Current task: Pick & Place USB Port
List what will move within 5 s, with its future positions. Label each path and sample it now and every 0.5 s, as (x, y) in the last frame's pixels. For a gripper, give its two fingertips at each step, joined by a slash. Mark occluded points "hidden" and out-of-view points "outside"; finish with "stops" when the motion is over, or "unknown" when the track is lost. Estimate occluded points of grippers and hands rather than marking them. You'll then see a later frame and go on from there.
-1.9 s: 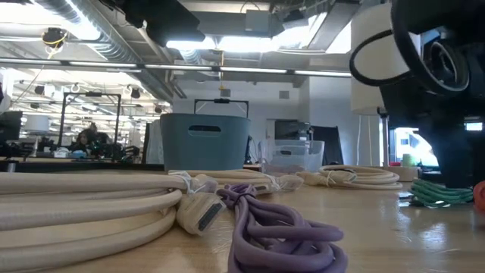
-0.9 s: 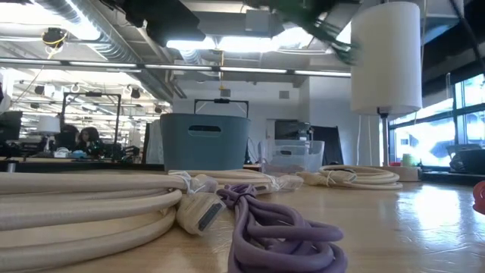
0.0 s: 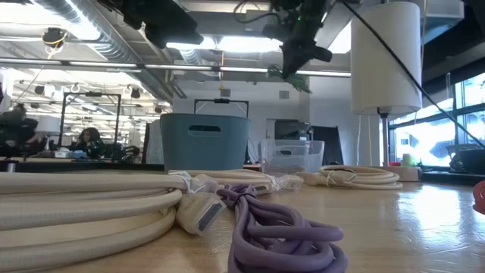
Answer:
green coiled cable: (289, 78) (288, 115) (288, 141) (289, 158) (290, 163) stops
robot's left gripper: (202, 41)/(196, 27) (201, 42)/(195, 29) (198, 46)/(192, 33) (198, 47)/(192, 32) (198, 47)/(192, 32) (198, 46)/(192, 32) (198, 46)/(192, 33) (197, 45)/(191, 31) (197, 45)/(191, 31) (204, 33)/(197, 20) (207, 26)/(199, 17)
robot's right gripper: (285, 79)/(286, 80) (282, 114)/(283, 114) (284, 149)/(284, 149) (282, 161)/(283, 161) (281, 167)/(285, 167) (281, 164)/(288, 164) (280, 113)/(286, 111) (275, 29)/(279, 35) outside outside outside

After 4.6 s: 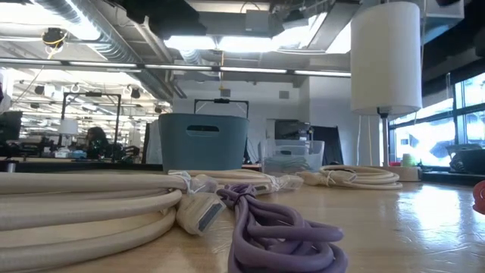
red coiled cable: (481, 197) (481, 197) (481, 197) (481, 197) hidden hidden hidden hidden (462, 141) (383, 108) (304, 75)
robot's right gripper: outside outside outside outside outside outside outside outside outside (343, 98)/(343, 98) (276, 57)/(276, 57)

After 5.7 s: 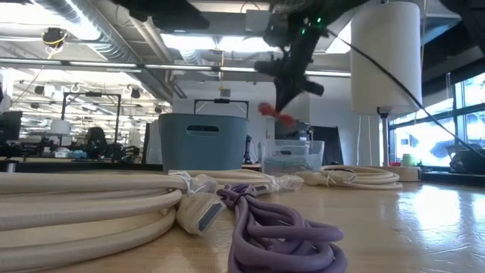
red coiled cable: (276, 114) (286, 136) (288, 155) (286, 160) stops
robot's left gripper: (208, 25)/(200, 16) (206, 30)/(197, 21) (206, 31)/(197, 20) (206, 30)/(197, 20) (206, 30)/(197, 20) (205, 31)/(197, 20) (205, 32)/(197, 21) (205, 32)/(197, 20) (205, 31)/(198, 19) (204, 32)/(196, 20) (178, 41)/(161, 24)
robot's right gripper: (278, 113)/(278, 113) (287, 136)/(288, 136) (288, 154)/(288, 154) (287, 159)/(288, 159) (281, 153)/(291, 154) (288, 117)/(297, 118) (328, 47)/(335, 55) outside/(374, 3) (332, 85)/(347, 93) (278, 71)/(296, 94) (234, 145)/(265, 174)

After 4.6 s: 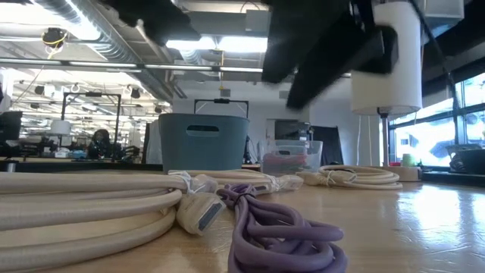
purple coiled cable: (281, 233) (279, 233) (249, 231) (275, 185) (330, 109) (303, 87) (300, 73) (298, 70) (291, 102) (288, 133) (286, 152)
thick beige coiled cable: (87, 216) (86, 216) (69, 214) (59, 213) stops
robot's left gripper: (198, 37)/(189, 23) (175, 39)/(156, 21) (173, 35)/(152, 18) (169, 42)/(148, 24) (160, 49)/(141, 30) (165, 34)/(146, 14) (171, 28)/(152, 9) (187, 8)/outside (187, 7)/outside (188, 3)/outside (189, 1)/outside
robot's right gripper: (275, 82)/(295, 105) (235, 158)/(266, 184) (179, 181)/(217, 213) (228, 208)/(229, 209) outside (275, 43)/(275, 43) (293, 68)/(293, 68) (288, 60)/(288, 60) (287, 109)/(287, 109) (283, 125)/(283, 125) (280, 148)/(280, 148)

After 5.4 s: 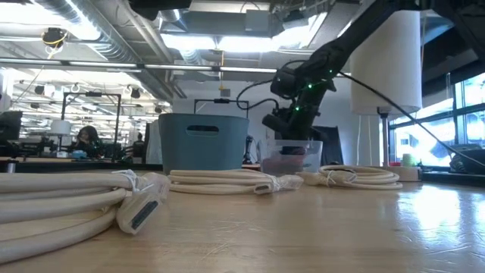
robot's left gripper: (189, 1)/outside (189, 2)/outside (189, 2)/outside (187, 6)/outside (186, 8)/outside (181, 14)/outside (16, 90)/outside outside outside outside outside
robot's right gripper: (284, 163)/(284, 163) (283, 164)/(284, 164) (273, 157)/(283, 159) (279, 132)/(288, 132) (294, 73)/(301, 73) outside outside (357, 4)/(359, 5) outside outside outside

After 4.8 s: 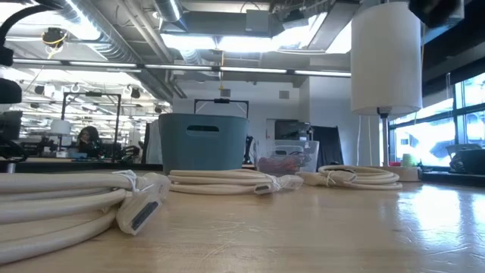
thick beige coiled cable: (59, 213) (59, 213) (59, 213) (166, 216) (259, 218) (274, 218) stops
off-white coiled cable: hidden hidden hidden (61, 133) (131, 79) (195, 24) (212, 43) (212, 87) (207, 124) (203, 130) hidden
robot's left gripper: outside outside outside (23, 170)/(14, 172) (165, 45)/(164, 47) (208, 17)/(209, 18) (214, 44)/(214, 44) (220, 94)/(220, 94) (210, 119)/(210, 119) (206, 123)/(206, 124) (208, 143)/(207, 144)

